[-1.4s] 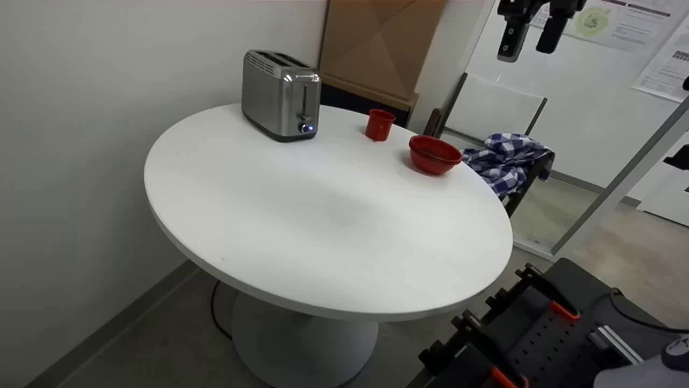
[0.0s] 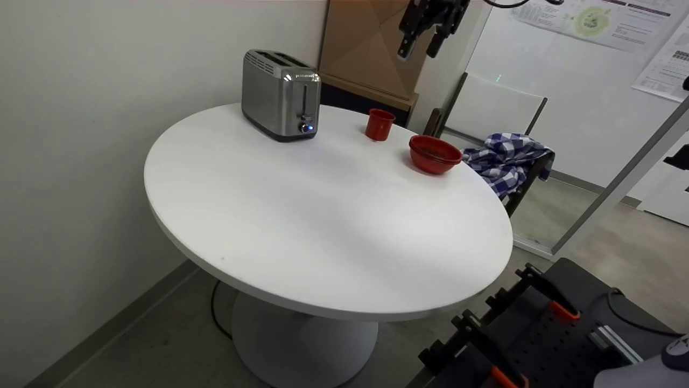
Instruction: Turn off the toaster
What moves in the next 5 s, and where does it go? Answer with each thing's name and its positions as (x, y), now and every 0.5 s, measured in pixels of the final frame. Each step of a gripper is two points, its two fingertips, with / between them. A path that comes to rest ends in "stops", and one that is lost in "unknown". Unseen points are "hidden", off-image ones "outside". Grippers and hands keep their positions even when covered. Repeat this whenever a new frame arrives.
black toaster lever: (306, 116) (306, 116) (306, 116) (306, 116) (306, 116) (306, 116) (306, 116) (306, 116) (306, 114) (309, 94) (309, 94)
gripper: (428, 55)/(402, 59) (392, 81)/(367, 86) (365, 93)/(342, 101) (355, 99)/(334, 110) (353, 109)/(331, 120) (345, 116)/(322, 127) (341, 117)/(319, 128) (337, 119)/(315, 130) (335, 120)/(313, 130) (336, 119)/(314, 130) (330, 116)/(305, 122)

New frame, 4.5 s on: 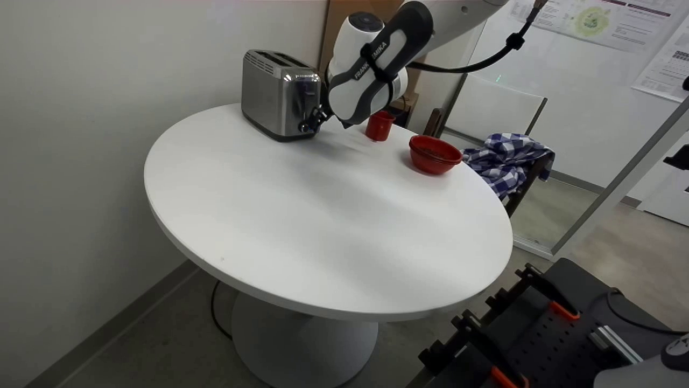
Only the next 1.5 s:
gripper: (336, 119)/(314, 130) (330, 118)/(305, 125) (356, 81)/(327, 79) (397, 62)/(367, 58)

